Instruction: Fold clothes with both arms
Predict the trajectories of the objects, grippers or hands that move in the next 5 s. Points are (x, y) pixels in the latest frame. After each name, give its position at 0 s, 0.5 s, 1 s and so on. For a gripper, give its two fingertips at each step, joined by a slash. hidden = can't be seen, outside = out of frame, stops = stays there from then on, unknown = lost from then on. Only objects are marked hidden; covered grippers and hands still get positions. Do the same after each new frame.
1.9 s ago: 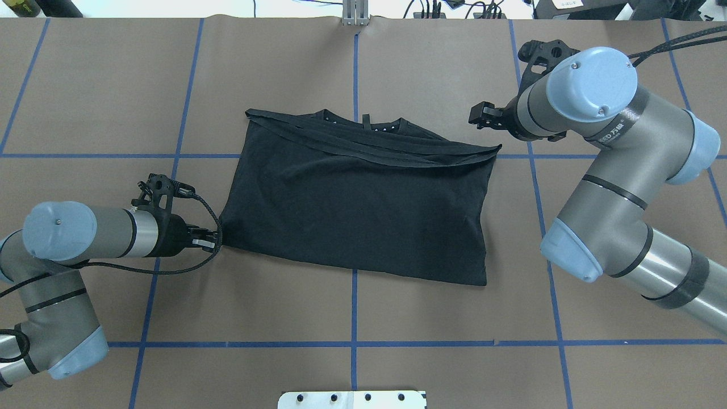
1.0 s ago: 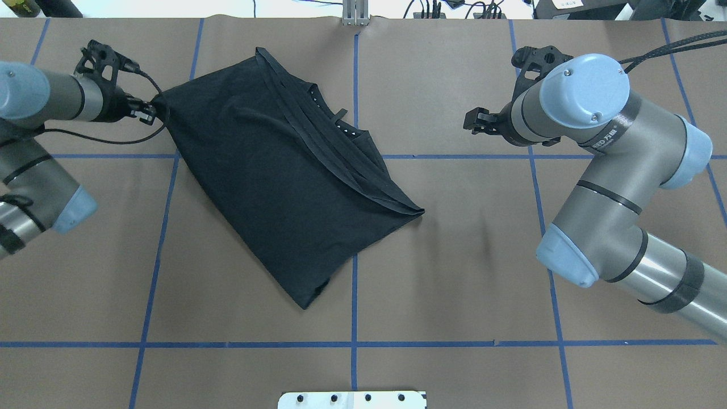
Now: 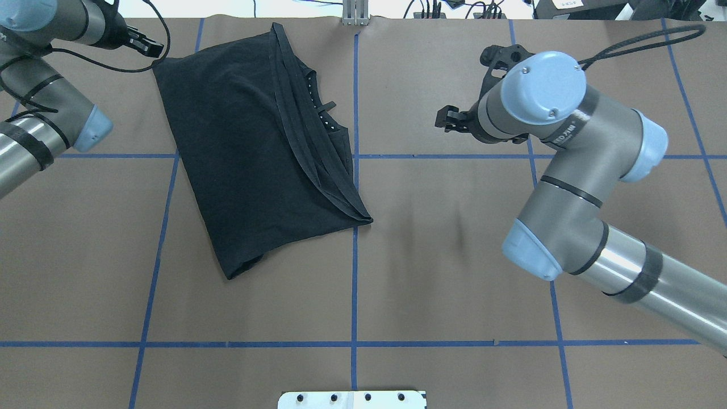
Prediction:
black T-shirt: (252, 148) (252, 148) (252, 148) (252, 148) (252, 148) (252, 148) (252, 148) (261, 156) (283, 177) (286, 184) (291, 186)
robot's left gripper: (137, 35)/(160, 49) (114, 38)/(147, 59) (111, 39)/(144, 60) stops
robot's right gripper: (445, 126)/(489, 136) (371, 110)/(410, 125) (337, 126)/(368, 138) (328, 143)/(352, 151) (331, 151)/(353, 158) (332, 155)/(352, 160) (335, 158)/(337, 159) (337, 161)/(338, 161) (352, 198)/(353, 198) (359, 218)/(360, 218) (355, 201)/(378, 206)

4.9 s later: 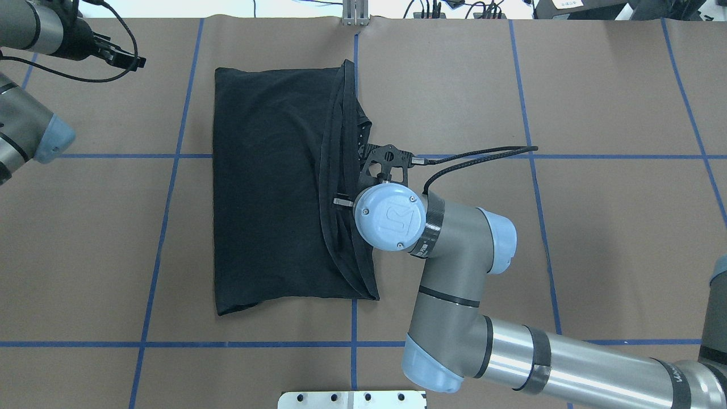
black T-shirt: (291, 186) (291, 186) (291, 186) (291, 186) (291, 186) (291, 186) (291, 186) (291, 186) (312, 204) (318, 209) (318, 209)
robot's right gripper: (356, 204)/(375, 207) (332, 192)/(378, 198) (313, 203)/(353, 198) (309, 214)/(340, 206) (321, 234)/(342, 226) (320, 248)/(339, 242) (329, 245)/(329, 245) (348, 245)/(348, 245) (412, 257)/(412, 257) (405, 253)/(429, 246) (375, 193)/(420, 183)

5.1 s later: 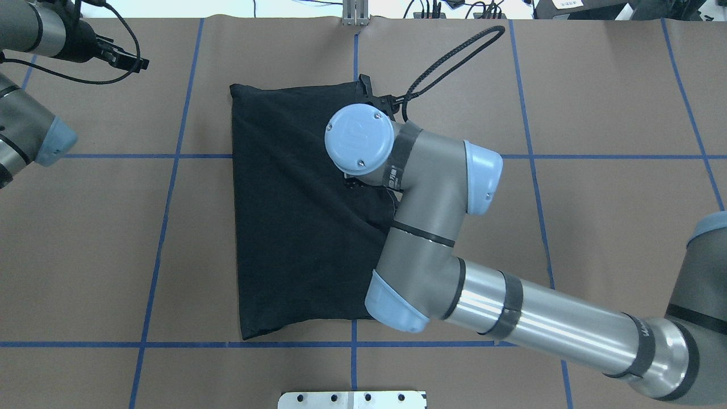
robot's left gripper: (114, 45)/(147, 64) (115, 44)/(148, 64) (115, 44)/(148, 64) (116, 45)/(148, 65) (116, 45)/(149, 65) (118, 46)/(151, 66) (120, 47)/(152, 67) (121, 48)/(153, 68) (131, 46)/(165, 61) (168, 100)/(202, 107) (209, 199)/(247, 202)
robot's right gripper: (370, 183)/(414, 174) (362, 146)/(402, 139) (366, 143)/(404, 135) (359, 151)/(397, 143) (359, 157)/(396, 149) (365, 158)/(402, 149) (381, 145)/(418, 135) (407, 133)/(445, 122) (400, 116)/(441, 108) (423, 139)/(469, 134) (431, 179)/(477, 178)

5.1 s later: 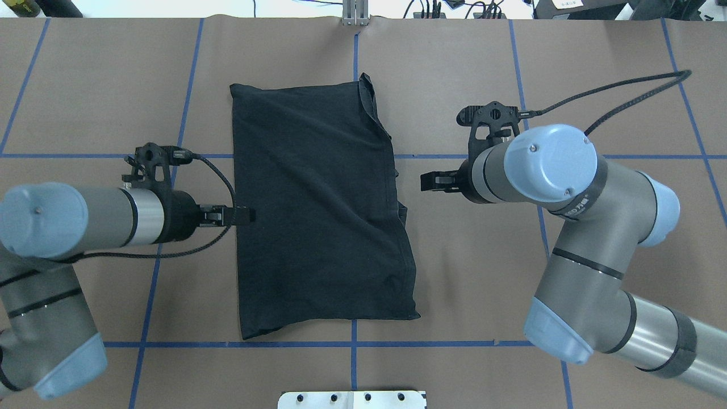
robot's left gripper: (215, 214)/(254, 216) (229, 278)/(270, 281) (228, 302)/(270, 305) (224, 309)/(266, 312) (229, 320)/(269, 324) (235, 324)/(267, 328) (238, 325)/(267, 328) (250, 325)/(258, 326) stops
robot's right gripper: (431, 185)/(477, 184) (430, 198)/(475, 198) (430, 199)/(475, 198) (430, 199)/(475, 198) (430, 199)/(475, 199) (429, 201)/(474, 200) (428, 202)/(473, 201) (428, 202)/(473, 201) (420, 212)/(464, 212) (389, 213)/(432, 218) (387, 207)/(423, 211)

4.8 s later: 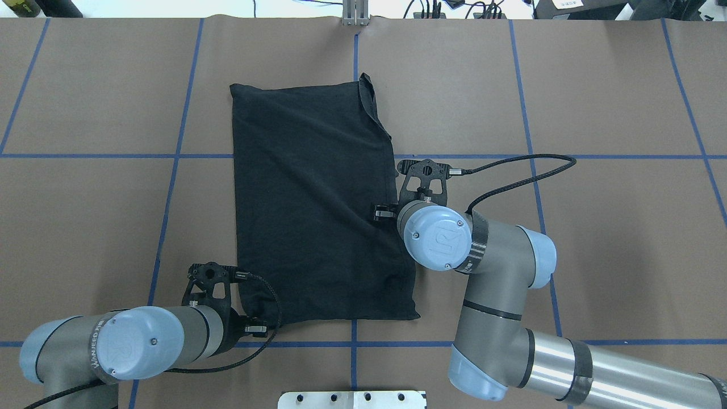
black T-shirt: (318, 209) (318, 209) (319, 210) (320, 211) (323, 214) (334, 233) (343, 233) (346, 212) (341, 187) (339, 171) (341, 158)
robot's left gripper: (254, 321)/(255, 321) (254, 322)/(255, 322) (254, 322)/(255, 322) (254, 322)/(255, 322) (256, 321)/(257, 321) (258, 323)/(259, 324) (251, 302)/(252, 302) (261, 222)/(262, 222) (255, 145)/(256, 145) (283, 108)/(284, 108) (296, 84)/(297, 84)
robot's right gripper: (385, 208)/(424, 212) (387, 206)/(416, 209) (385, 205)/(406, 208) (392, 206)/(396, 206) (393, 214)/(397, 214) (401, 250)/(405, 250) (403, 252)/(408, 252) (411, 228)/(416, 228) (406, 203)/(410, 204) (406, 176)/(410, 177) (401, 159)/(405, 160)

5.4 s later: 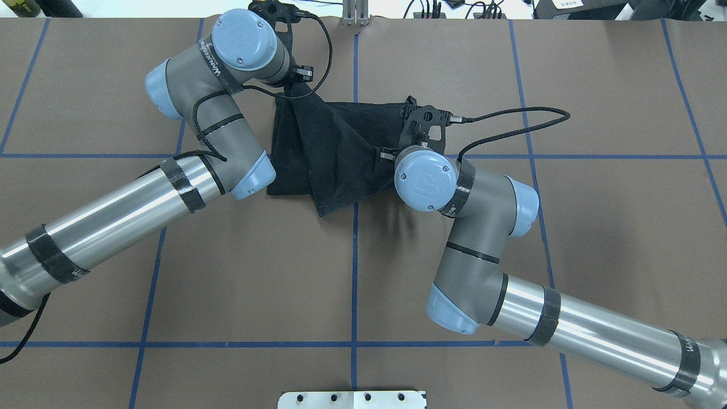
black T-shirt: (342, 149) (345, 146) (346, 145) (346, 145) (346, 145) (347, 145) (354, 136) (362, 128) (367, 122) stops
robot's left gripper: (290, 79)/(290, 79) (285, 80)/(287, 80) (225, 52)/(259, 63) (173, 55)/(211, 71) (170, 57)/(207, 73) (168, 58)/(205, 75) (167, 60)/(204, 77) stops
robot's right gripper: (407, 154)/(411, 155) (414, 148)/(420, 149) (391, 126)/(429, 134) (355, 153)/(398, 159) (345, 193)/(382, 198) (351, 178)/(363, 180) (379, 130)/(380, 130) (420, 82)/(420, 82) (436, 60)/(440, 60) (390, 52)/(425, 57) (378, 72)/(421, 78)

